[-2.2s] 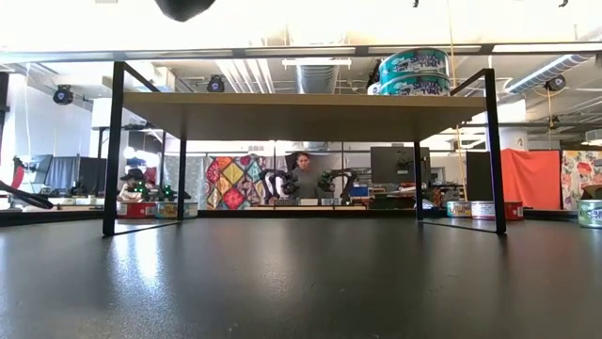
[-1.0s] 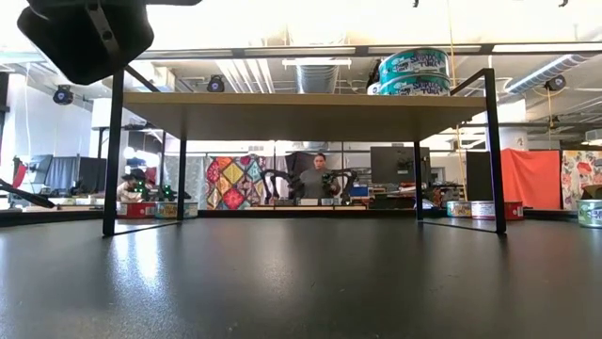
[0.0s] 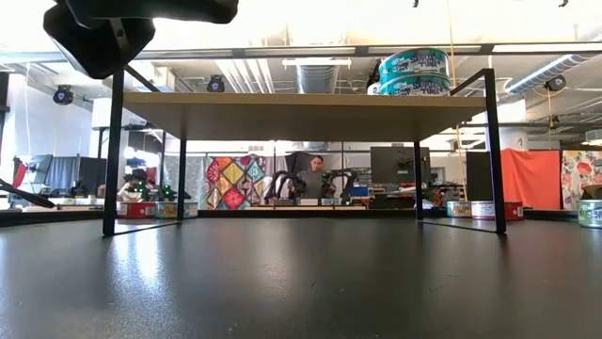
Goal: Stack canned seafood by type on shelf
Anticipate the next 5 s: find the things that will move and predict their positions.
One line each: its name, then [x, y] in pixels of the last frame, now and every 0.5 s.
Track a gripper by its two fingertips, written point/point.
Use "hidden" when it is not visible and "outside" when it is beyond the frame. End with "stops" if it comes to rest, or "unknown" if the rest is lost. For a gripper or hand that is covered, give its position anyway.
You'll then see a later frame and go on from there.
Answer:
blue albacore tuna can: hidden hidden hidden [570, 235] [570, 235] [388, 243] [306, 244] [257, 244] [257, 244] [258, 237] [265, 209]
left gripper: [95, 78]/[104, 78] [58, 102]/[71, 102] [84, 210]/[117, 196] [117, 281]/[164, 260] [143, 242]/[164, 231] [188, 209]/[176, 224] [71, 261]/[113, 256] [27, 286]/[82, 265] [158, 283]/[159, 247] [251, 282]/[186, 232] [271, 256]/[200, 214]
right gripper: outside outside outside outside outside [578, 173]/[600, 151] [500, 175]/[581, 155] [454, 183]/[565, 159] [438, 201]/[550, 174] [357, 253]/[496, 208] [367, 226]/[482, 177]

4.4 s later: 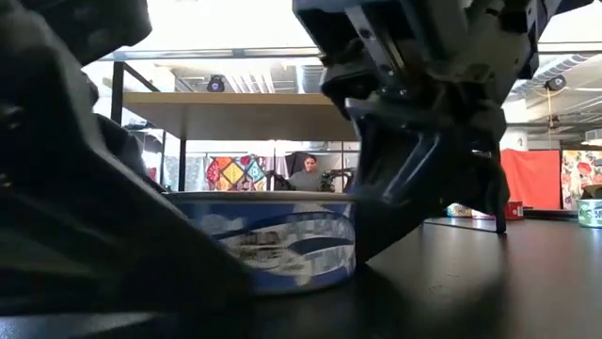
blue albacore tuna can: [257, 243] [263, 214] [270, 186] [236, 71] [235, 6] [270, 45] [285, 79] [288, 90] [290, 95] [299, 96] [305, 96]
left gripper: [246, 287]/[183, 235] [267, 261]/[197, 218] [288, 235]/[211, 200] [254, 90]/[187, 77] [246, 0]/[191, 5] [273, 43]/[233, 49] [284, 81]/[251, 84] [283, 94]/[252, 94] [282, 97]/[253, 98] [275, 98]/[247, 98] [260, 70]/[243, 83]
right gripper: [356, 259]/[499, 215] [365, 231]/[485, 183] [374, 204]/[471, 152] outside outside [280, 45]/[339, 44] [290, 63]/[345, 59] [297, 82]/[349, 77] [293, 85]/[344, 82] [296, 86]/[347, 86] [313, 91]/[366, 88]

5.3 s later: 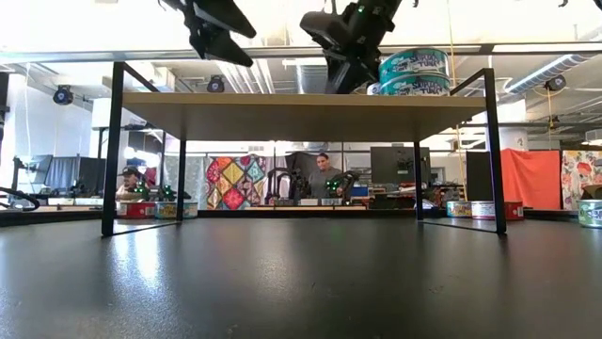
left gripper: [255, 35]/[251, 64] [246, 37]/[221, 52] [238, 40]/[190, 40] outside outside outside outside outside outside outside [4, 110]/[49, 129]
right gripper: [326, 96]/[381, 90] [331, 89]/[387, 76] [335, 83]/[393, 62] [305, 45]/[375, 46] [290, 20]/[368, 32] outside outside outside outside outside outside

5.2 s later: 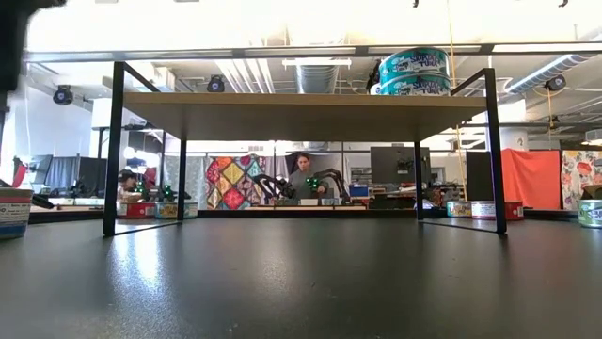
blue albacore tuna can: hidden hidden hidden hidden hidden [161, 248] [161, 248] [161, 248] [150, 252] [135, 258] [150, 225]
left gripper: [0, 80]/[6, 89] outside outside [54, 63]/[16, 74] [30, 52]/[11, 59] [5, 40]/[5, 44] [0, 113]/[46, 113] [0, 245]/[108, 192] [27, 286]/[127, 217] [60, 303]/[136, 228] [116, 270]/[137, 217]
right gripper: outside outside outside outside outside [459, 26]/[529, 41] [411, 111]/[474, 99] [366, 258]/[416, 207] [334, 291]/[383, 231] [305, 291]/[355, 231] [300, 257]/[337, 195]

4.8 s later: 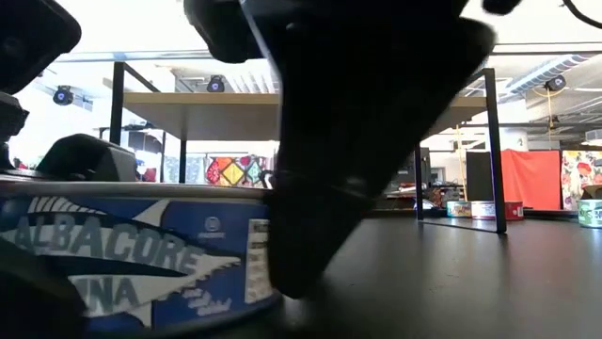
blue albacore tuna can: [127, 261] [183, 172] [244, 81] [309, 3] [325, 25] [334, 56] [339, 75] [343, 85] [344, 87] stops
left gripper: [80, 313]/[141, 235] [170, 207]/[131, 188] [255, 98]/[145, 123] [312, 2]/[245, 18] [338, 19]/[292, 41] [343, 52]/[311, 71] [343, 76]/[309, 88] [348, 87]/[313, 95] [350, 90]/[313, 97] [349, 92]/[312, 97] [349, 95]/[312, 98]
right gripper: [287, 292]/[339, 231] [320, 206]/[334, 142] [351, 110]/[335, 56] [369, 3]/[350, 0] outside [332, 19]/[380, 19] [331, 46]/[384, 48] [329, 61]/[384, 62] [332, 68]/[384, 68] [337, 73]/[386, 74] [341, 79]/[387, 79]

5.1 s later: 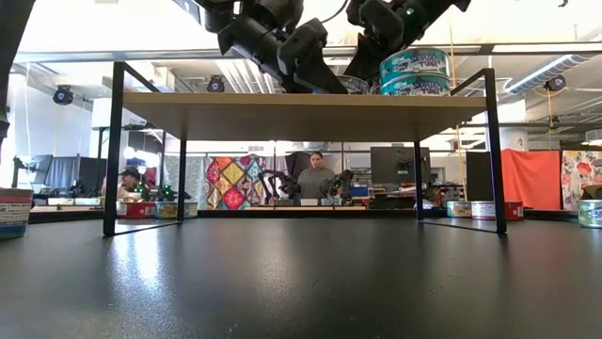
blue albacore tuna can: [341, 91] [343, 92] [345, 93] [349, 93] [356, 93] stops
wooden shelf with black frame: [304, 127] [304, 127] [305, 127] [309, 127] [316, 127] [320, 127] [326, 127] stops
teal skipjack tuna can: [414, 65] [414, 65] [415, 65] [418, 65] [424, 64] [427, 64] stops
teal skipjack tuna can: [415, 89] [415, 89] [416, 89] [419, 88] [425, 88] [428, 88] stops
left gripper: [349, 95]/[311, 98] [352, 96]/[314, 99] [354, 96]/[316, 99] [358, 97]/[320, 99] [363, 97]/[326, 100] [357, 96]/[321, 101] [331, 85]/[301, 93] [309, 35]/[301, 59] [288, 14]/[291, 46] [284, 13]/[266, 40] [300, 14]/[237, 31]
right gripper: [342, 80]/[388, 80] [345, 81]/[389, 81] [341, 79]/[385, 81] [335, 76]/[380, 81] [340, 79]/[384, 82] [342, 81]/[388, 83] [348, 83]/[393, 83] [350, 81]/[392, 80] [376, 40]/[405, 34] [395, 9]/[416, 0] outside

